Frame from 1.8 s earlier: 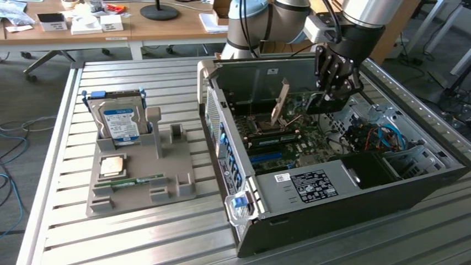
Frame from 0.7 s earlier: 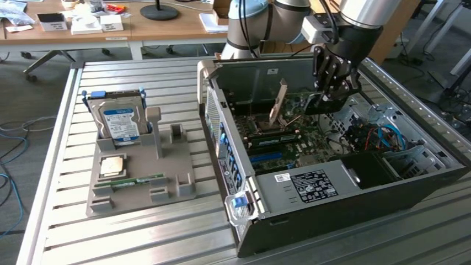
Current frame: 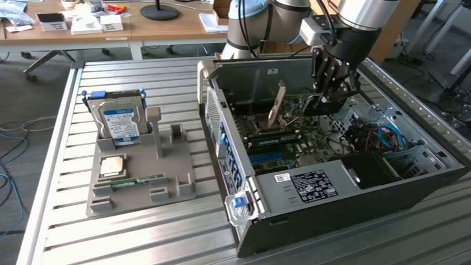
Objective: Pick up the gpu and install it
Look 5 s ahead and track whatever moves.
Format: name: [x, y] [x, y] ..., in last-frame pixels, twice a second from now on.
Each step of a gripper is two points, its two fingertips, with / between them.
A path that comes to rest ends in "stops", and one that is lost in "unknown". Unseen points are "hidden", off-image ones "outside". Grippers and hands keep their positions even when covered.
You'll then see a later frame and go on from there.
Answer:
graphics card with metal bracket: [305, 106] [304, 107] [302, 108] [301, 109] [301, 109] [300, 110] [300, 110] [299, 111] stops
gripper: [315, 101]/[319, 106] [314, 102]/[317, 108] [313, 103]/[317, 108] [313, 103]/[316, 109] [312, 104]/[316, 110] [312, 105]/[315, 110] [311, 105]/[315, 111] [310, 106]/[314, 112] stops

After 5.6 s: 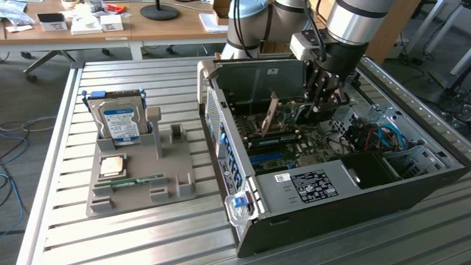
graphics card with metal bracket: [296, 115] [296, 116] [294, 116] [292, 117] [289, 117] [288, 119] [288, 121] [287, 123] [286, 124] [284, 126] [282, 127]
gripper: [307, 110]/[311, 115] [307, 110]/[310, 116] [306, 110]/[310, 116] [303, 110]/[306, 116] [301, 111]/[304, 117] [300, 113]/[304, 119] [299, 116]/[303, 122] [298, 118]/[301, 123] [298, 118]/[301, 124] [297, 119]/[300, 125] [295, 121]/[298, 127]

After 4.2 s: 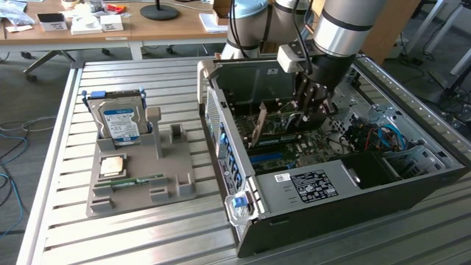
graphics card with metal bracket: [286, 125] [283, 127] [281, 128] [279, 129] [278, 131] [276, 132] [274, 133] [273, 134] stops
gripper: [297, 118]/[301, 124] [296, 120]/[299, 126] [294, 122]/[297, 127] [292, 123]/[295, 129] [291, 124]/[294, 129] [290, 124]/[293, 130] [288, 126]/[291, 132] [286, 127]/[289, 133] stops

